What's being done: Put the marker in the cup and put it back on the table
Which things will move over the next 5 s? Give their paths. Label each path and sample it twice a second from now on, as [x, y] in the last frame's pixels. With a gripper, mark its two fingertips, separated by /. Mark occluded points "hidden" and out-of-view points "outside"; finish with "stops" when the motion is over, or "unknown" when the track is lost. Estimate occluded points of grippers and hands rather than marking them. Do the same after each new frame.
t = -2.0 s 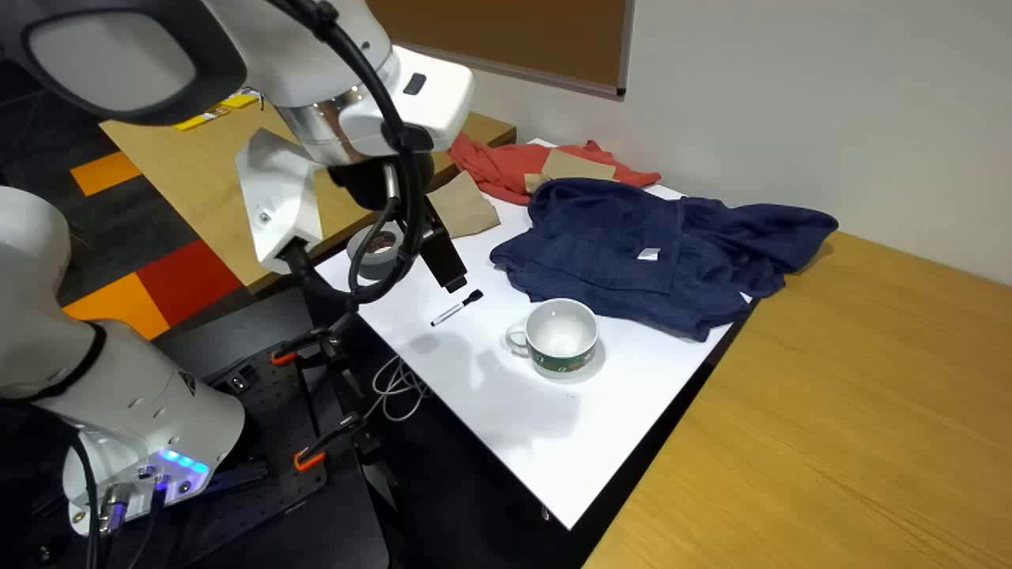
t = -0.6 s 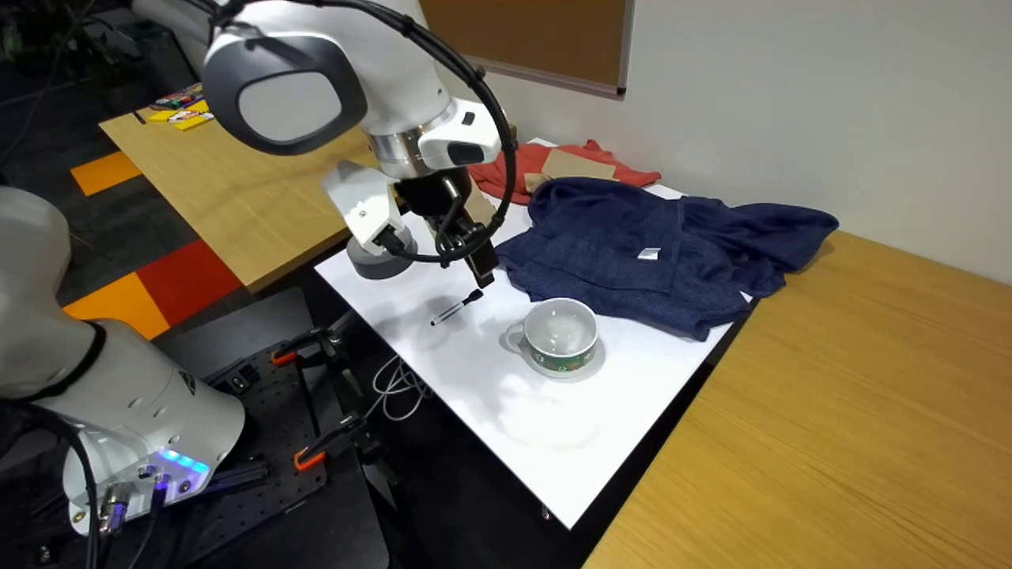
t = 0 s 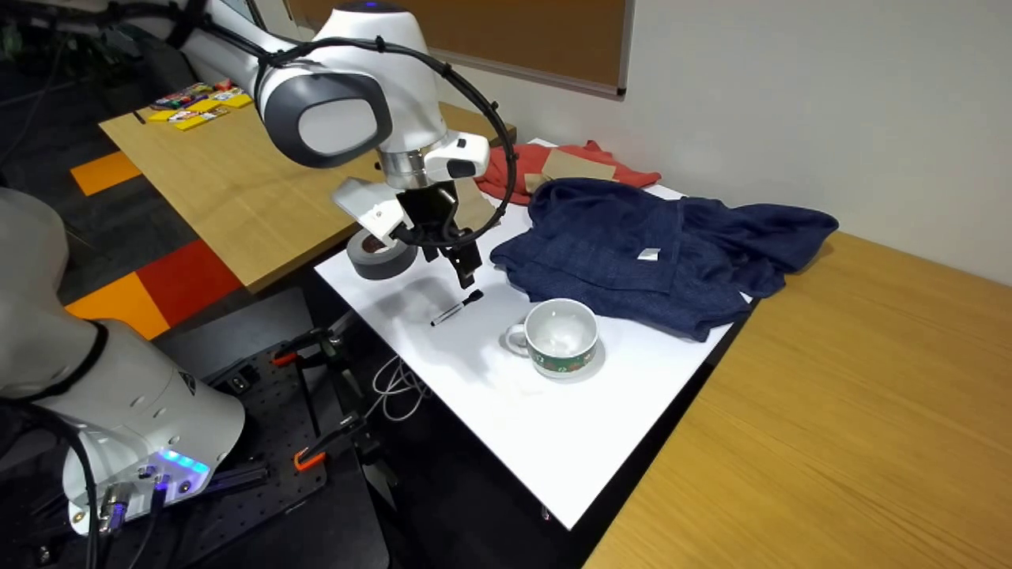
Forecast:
black and white marker: [457, 308] [457, 308] [457, 308] [457, 308] [457, 308] [457, 308] [457, 308] [457, 308] [459, 303] [478, 291] [518, 274]
gripper: [469, 284]/[435, 260] [455, 277]/[423, 256] [451, 277]/[421, 257] [458, 282]/[428, 263] [458, 302]/[429, 281] [462, 307]/[434, 287] [464, 306]/[437, 285] [464, 312]/[449, 298] [463, 307]/[460, 304] [486, 287]/[483, 284] [531, 270]/[529, 266]

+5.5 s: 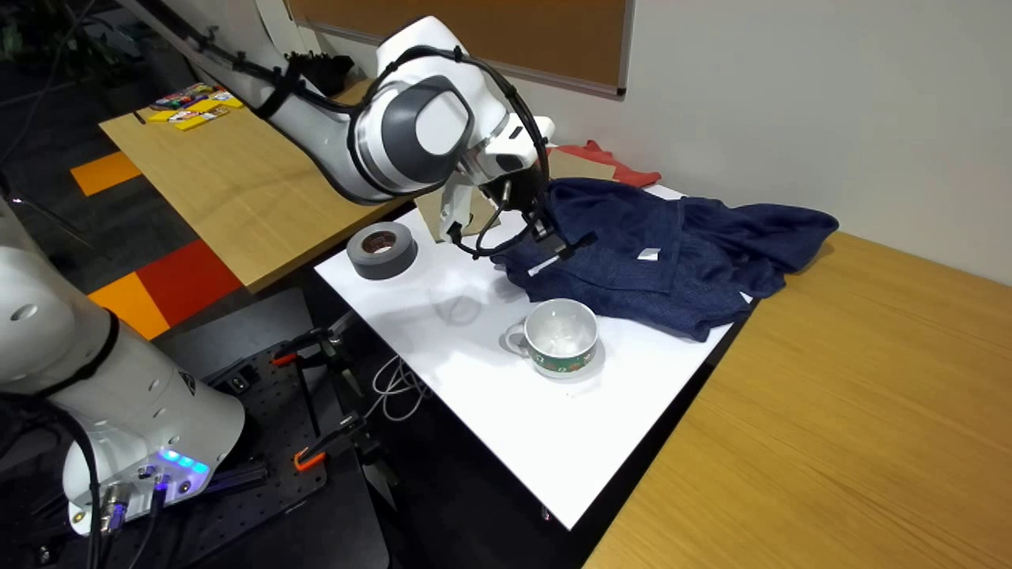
black and white marker: [561, 256] [572, 270] [572, 294] [581, 295] [576, 326] [571, 345] stops
gripper: [569, 255]/[567, 251] [578, 270]/[578, 266] [579, 294]/[579, 290] [586, 298]/[586, 294] [588, 298]/[589, 289] [583, 303]/[585, 278] [565, 310]/[568, 277] [540, 318]/[547, 280] [515, 320]/[523, 282] [520, 304]/[528, 267] [529, 310]/[536, 272]

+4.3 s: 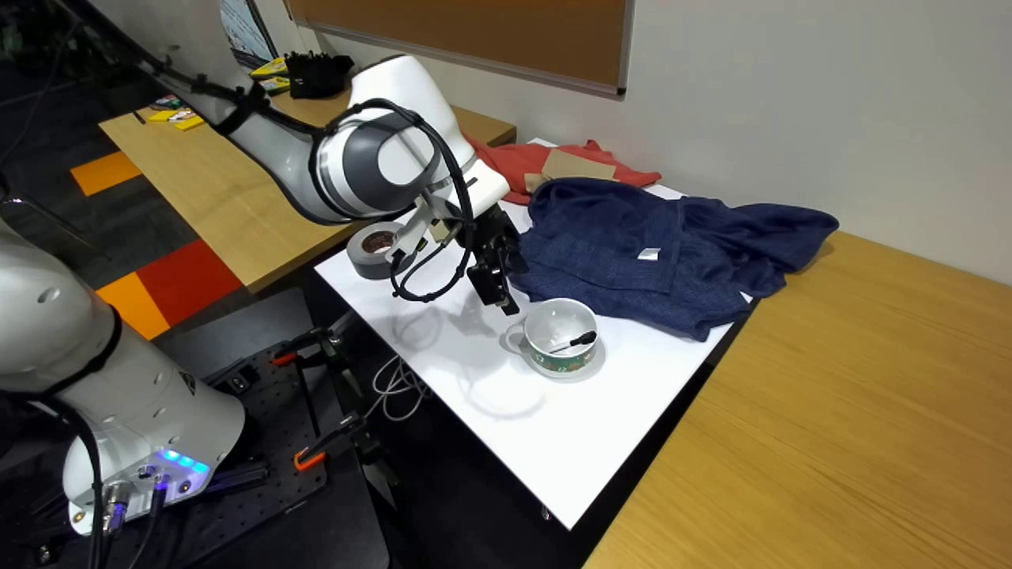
black and white marker: [571, 345] [571, 345] [571, 345] [571, 345] [571, 345] [571, 345] [571, 345] [573, 340] [579, 322] [570, 287] [527, 247]
gripper: [515, 311]/[523, 273] [526, 302]/[534, 265] [535, 315]/[540, 286] [550, 325]/[554, 301] [559, 337]/[563, 315] [565, 343]/[567, 321] [570, 348]/[572, 331] [573, 343]/[574, 338] [587, 327]/[587, 322] [579, 287]/[578, 283] [537, 239]/[535, 235]

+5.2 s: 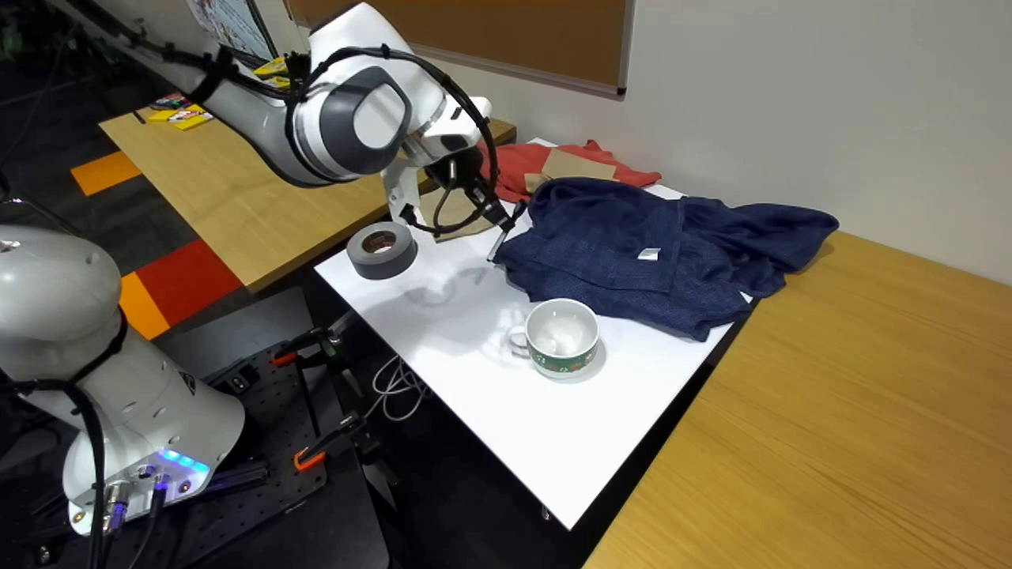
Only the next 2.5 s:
black and white marker: [506, 232] [459, 241] [441, 272] [442, 303] [452, 317] [459, 326]
gripper: [512, 227]/[510, 224] [460, 236]/[458, 234] [445, 266]/[443, 263] [449, 300]/[447, 297] [466, 308]/[458, 298] [476, 305]/[456, 285]

